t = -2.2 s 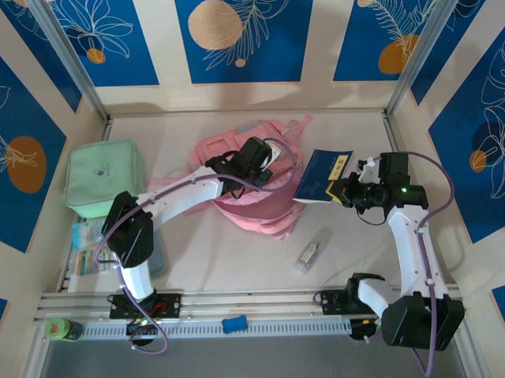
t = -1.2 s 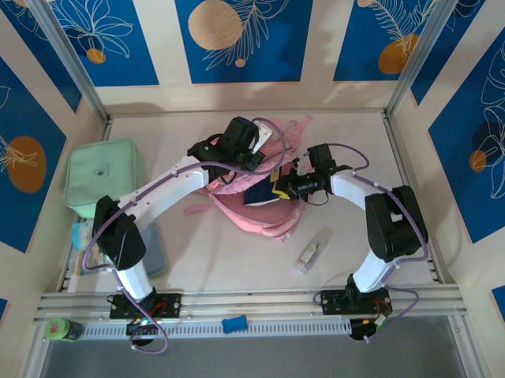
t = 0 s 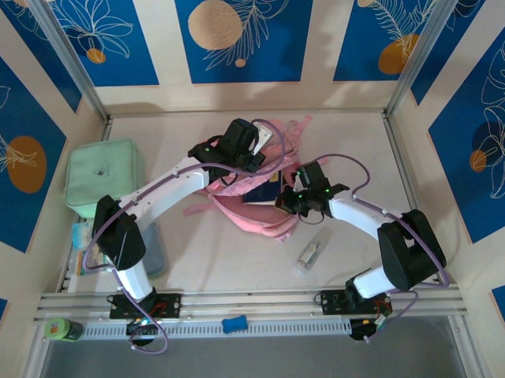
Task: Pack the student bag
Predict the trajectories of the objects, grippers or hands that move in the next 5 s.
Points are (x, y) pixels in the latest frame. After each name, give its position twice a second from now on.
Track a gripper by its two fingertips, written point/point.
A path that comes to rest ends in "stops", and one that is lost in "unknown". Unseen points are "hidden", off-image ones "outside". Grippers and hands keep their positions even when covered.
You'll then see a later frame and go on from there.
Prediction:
pink backpack: (251, 175) (251, 175) (251, 175) (251, 175) (251, 174) (251, 174) (253, 172) (257, 170) (255, 165) (251, 159) (251, 159)
robot's left gripper: (256, 154)/(257, 155) (256, 154)/(257, 155) (256, 155)/(257, 155) (258, 163)/(258, 163) (235, 182)/(249, 185) (189, 195)/(203, 188) (198, 186)/(205, 180) (207, 179)/(207, 178) (218, 185)/(218, 185) (224, 191)/(224, 191) (227, 191)/(227, 191)
robot's right gripper: (278, 205)/(278, 205) (274, 201)/(274, 201) (283, 187)/(283, 187) (296, 187)/(299, 188) (281, 213)/(286, 214) (261, 229)/(266, 229) (258, 228)/(262, 228) (266, 220)/(271, 221) (284, 194)/(292, 196) (269, 205)/(283, 204) (239, 212)/(251, 210)

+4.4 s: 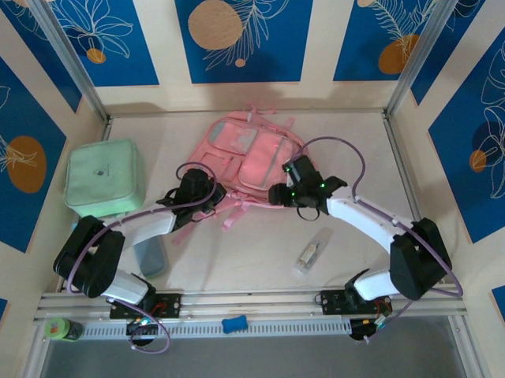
robot's left gripper: (224, 191)/(224, 190) (227, 191)/(227, 191) (226, 192)/(226, 191) (225, 190)/(225, 190) (224, 190)/(225, 190) (220, 190)/(220, 190) (218, 191)/(218, 191) (218, 191)/(218, 191) (217, 188)/(217, 187) (214, 171)/(214, 171) (215, 195)/(226, 186)
robot's right gripper: (275, 196)/(288, 196) (242, 217)/(254, 215) (239, 202)/(247, 201) (246, 201)/(250, 200) (243, 200)/(247, 199) (253, 204)/(253, 204) (268, 211)/(269, 211) (263, 208)/(269, 207) (268, 204)/(269, 204) (273, 209)/(273, 209) (262, 210)/(262, 210)

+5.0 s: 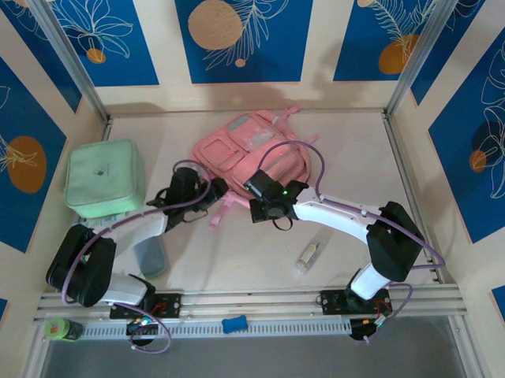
robot's left gripper: (216, 195)/(227, 187) (241, 206)/(248, 197) (243, 197)/(243, 197) (222, 190)/(222, 190) (210, 178)/(216, 174) (220, 202)/(232, 193) (231, 204)/(237, 198) (230, 200)/(230, 199) (201, 189)/(202, 189) (196, 187)/(207, 181) (231, 213)/(244, 202)
robot's right gripper: (262, 210)/(262, 210) (263, 212)/(263, 212) (265, 213)/(265, 213) (280, 210)/(280, 210) (259, 216)/(259, 216) (258, 215)/(258, 215) (259, 214)/(259, 214) (266, 215)/(266, 215) (281, 210)/(281, 210) (267, 216)/(267, 216) (267, 216)/(267, 216)

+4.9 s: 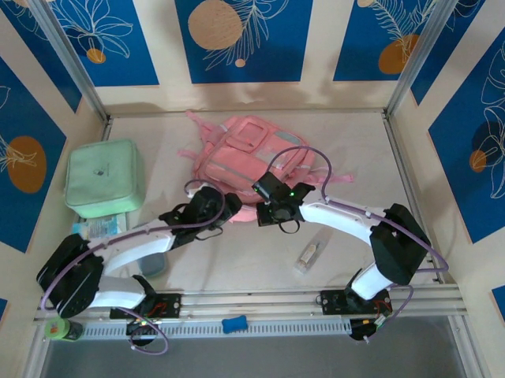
robot's left gripper: (224, 213)/(238, 202) (240, 207)/(243, 204) (223, 203)/(224, 203) (214, 203)/(216, 203) (218, 198)/(230, 193) (244, 203)/(251, 201) (242, 213)/(247, 212) (228, 199)/(232, 198) (229, 192)/(240, 191) (264, 196)/(274, 196) (265, 193)/(274, 193)
robot's right gripper: (267, 216)/(267, 216) (266, 216)/(266, 216) (275, 211)/(275, 211) (284, 206)/(284, 206) (284, 192)/(297, 196) (282, 178)/(291, 185) (285, 176)/(285, 176) (283, 178)/(283, 178) (280, 181)/(280, 182) stops

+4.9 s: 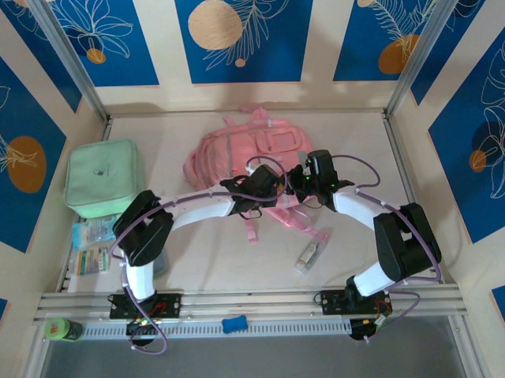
robot's left gripper: (262, 196)/(271, 195) (261, 190)/(269, 189) (261, 191)/(263, 191) (256, 197)/(257, 197) (246, 199)/(248, 199) (248, 201)/(250, 201) (247, 200)/(248, 200) (229, 201)/(229, 201) (230, 203)/(230, 203) (233, 205)/(233, 205) (231, 212)/(231, 212)
robot's right gripper: (278, 182)/(278, 182) (276, 181)/(276, 181) (278, 181)/(278, 182) (286, 181)/(286, 181) (291, 167)/(291, 167) (269, 184)/(275, 194) (257, 186)/(259, 190) (276, 187)/(276, 187) (272, 180)/(279, 189) (253, 196)/(258, 202) (283, 187)/(283, 187)

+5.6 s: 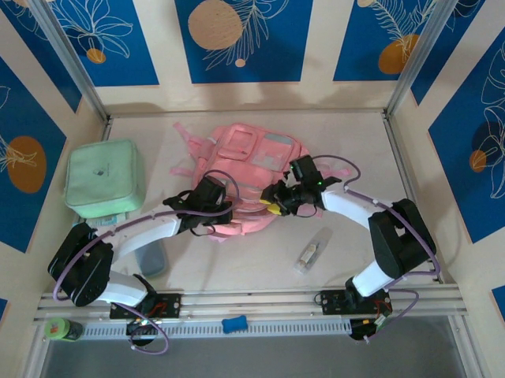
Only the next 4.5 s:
pink backpack: (247, 176) (244, 172) (242, 169) (248, 169) (250, 170) (247, 169) (249, 165) (252, 161) stops
robot's left gripper: (229, 213)/(229, 213) (230, 211)/(230, 211) (233, 206)/(233, 206) (243, 206)/(243, 206) (240, 213)/(240, 213) (241, 212)/(242, 212) (236, 207)/(236, 207) (214, 188)/(214, 188) (226, 194)/(235, 196) (235, 194)/(240, 197)
robot's right gripper: (262, 200)/(270, 207) (252, 194)/(263, 205) (256, 188)/(259, 191) (284, 174)/(284, 175) (285, 161)/(290, 170) (248, 186)/(258, 195) (260, 188)/(260, 189) (270, 177)/(270, 178) stops

